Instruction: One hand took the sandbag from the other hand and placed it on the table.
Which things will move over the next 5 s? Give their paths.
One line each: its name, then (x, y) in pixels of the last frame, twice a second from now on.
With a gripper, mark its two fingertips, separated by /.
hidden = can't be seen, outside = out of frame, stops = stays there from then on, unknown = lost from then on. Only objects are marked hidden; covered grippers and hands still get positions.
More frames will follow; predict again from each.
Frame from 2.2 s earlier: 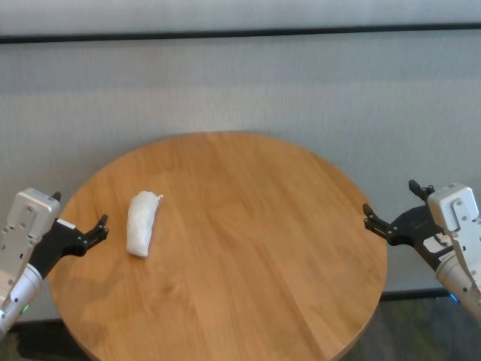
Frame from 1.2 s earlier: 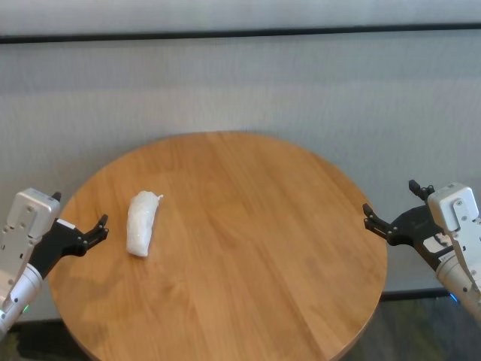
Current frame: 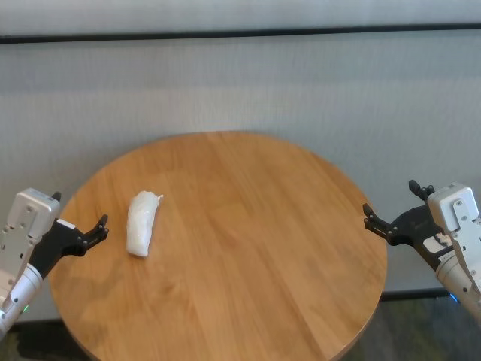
robot's left gripper: (60, 183)/(104, 205) (60, 183)/(104, 205) (60, 183)/(104, 205) (61, 184)/(104, 206) (69, 186)/(111, 210) (82, 197)/(122, 223) (92, 208)/(131, 231) (99, 208)/(139, 227) (106, 206)/(146, 220) (114, 205)/(154, 219) (116, 207)/(155, 221)

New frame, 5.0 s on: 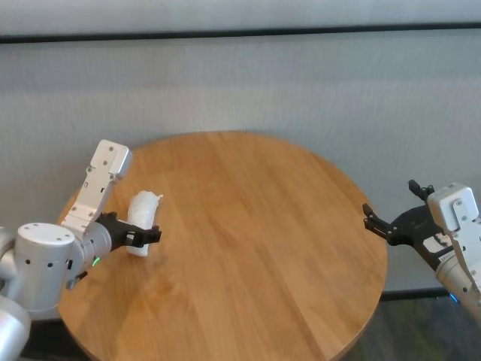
robot's left gripper: (116, 207)/(155, 221) (115, 212)/(154, 225) (116, 214)/(154, 228) (118, 215)/(155, 228) (115, 212)/(152, 228) (116, 212)/(150, 227) (121, 215)/(146, 225) (125, 216)/(142, 223) stops

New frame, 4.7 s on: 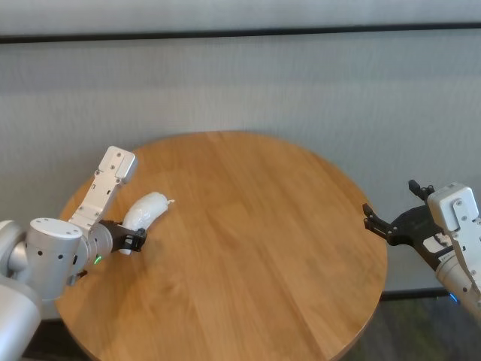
white sandbag: (141, 220) (144, 219) (152, 198) (162, 179) (179, 166) (181, 164) (181, 165) (180, 166) (180, 166) (183, 162) (194, 162)
robot's left gripper: (126, 217)/(141, 223) (129, 214)/(143, 220) (137, 200)/(152, 206) (149, 180)/(163, 185) (163, 167)/(177, 173) (167, 166)/(180, 172) (166, 167)/(180, 173) (166, 168)/(180, 174) (166, 168)/(180, 174) (167, 164)/(181, 170) (179, 155)/(192, 162)

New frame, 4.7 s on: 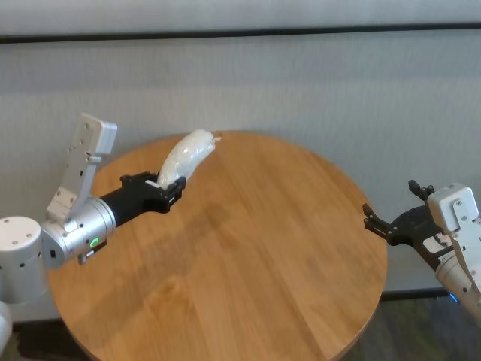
white sandbag: (183, 161) (202, 163) (220, 166) (232, 168) (234, 170) (236, 172) stops
robot's left gripper: (170, 160)/(184, 166) (187, 154)/(200, 162) (207, 159)/(219, 170) (219, 168)/(232, 179) stops
robot's right gripper: (365, 203)/(406, 182) (365, 203)/(406, 182) (365, 203)/(406, 182) (365, 203)/(406, 182) (365, 203)/(406, 182) (365, 203)/(406, 182) (365, 203)/(406, 182) (361, 203)/(402, 182) (339, 205)/(379, 180) (330, 206)/(369, 179) (331, 205)/(370, 179)

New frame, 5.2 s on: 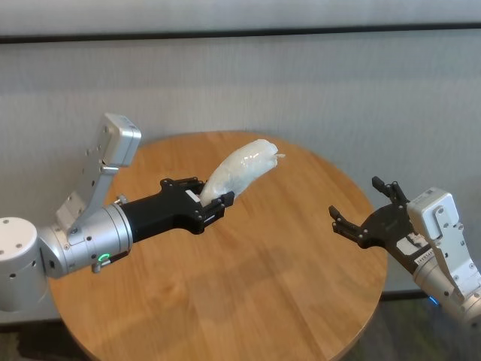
robot's right gripper: (331, 205)/(371, 179) (332, 205)/(371, 179) (327, 200)/(366, 174) (311, 193)/(350, 167) (295, 190)/(331, 167) (285, 187)/(316, 167) (288, 180)/(310, 164) (282, 174)/(297, 162) (263, 168)/(275, 159) (250, 164)/(261, 158) (244, 158)/(254, 156)

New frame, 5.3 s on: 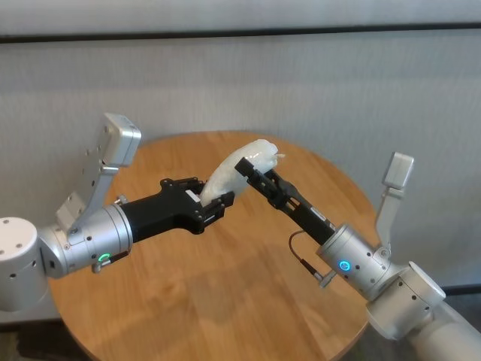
robot's right gripper: (241, 155)/(251, 154) (235, 151)/(245, 150) (231, 150)/(242, 149) (232, 150)/(241, 149) (234, 150)/(240, 149) (234, 150)/(240, 149) (234, 150)/(240, 149) (234, 150)/(240, 149) (233, 150)/(239, 149) stops

